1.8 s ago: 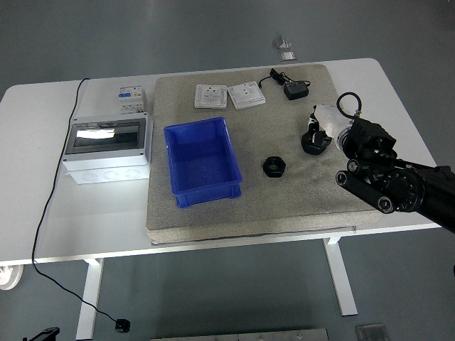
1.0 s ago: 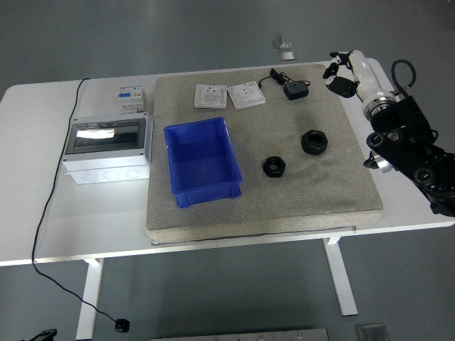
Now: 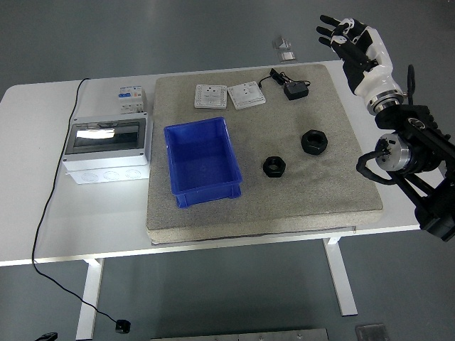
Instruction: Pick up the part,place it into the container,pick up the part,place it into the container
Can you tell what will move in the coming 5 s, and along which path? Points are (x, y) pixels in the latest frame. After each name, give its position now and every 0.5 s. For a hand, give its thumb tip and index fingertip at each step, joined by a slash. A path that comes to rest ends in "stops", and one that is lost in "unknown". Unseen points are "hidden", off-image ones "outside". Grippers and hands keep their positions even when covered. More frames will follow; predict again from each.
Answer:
five-fingered robot hand: (322, 40)/(321, 17) (315, 47)/(310, 23) (312, 46)/(308, 20) (308, 48)/(305, 21) (307, 53)/(306, 25) (314, 53)/(315, 27) (309, 58)/(310, 32) (304, 55)/(302, 36) (300, 52)/(297, 39) (292, 68)/(295, 58) (300, 108)/(312, 84)
human hand: outside outside outside outside outside (2, 54)/(10, 52) (224, 57)/(235, 51) (302, 47)/(316, 31) outside outside outside

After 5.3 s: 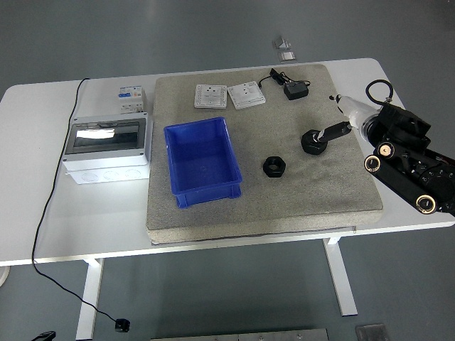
large black hex nut: (314, 142) (314, 142) (313, 144) (309, 138) (265, 122) (218, 140) (212, 166) (221, 180) stops
five-fingered robot hand: (314, 138)/(331, 98) (305, 150)/(323, 109) (302, 157)/(317, 124) (300, 152)/(310, 125) (260, 137)/(263, 106) (221, 158)/(213, 123) (218, 169)/(209, 127) (228, 158)/(223, 105) (271, 167)/(272, 125) (270, 176)/(268, 140) (270, 173)/(266, 144)

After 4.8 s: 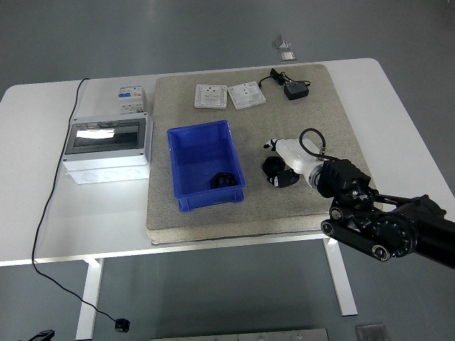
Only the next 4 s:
small black hex nut: (274, 167) (274, 151) (201, 141) (198, 154) (192, 150) stops
five-fingered robot hand: (268, 179)/(264, 147) (272, 164)/(267, 139) (203, 156)/(194, 127) (222, 178)/(211, 137) (245, 166)/(252, 129) (306, 128)/(293, 119) (338, 97)/(304, 109) (330, 102)/(294, 114) (384, 28)/(332, 38)

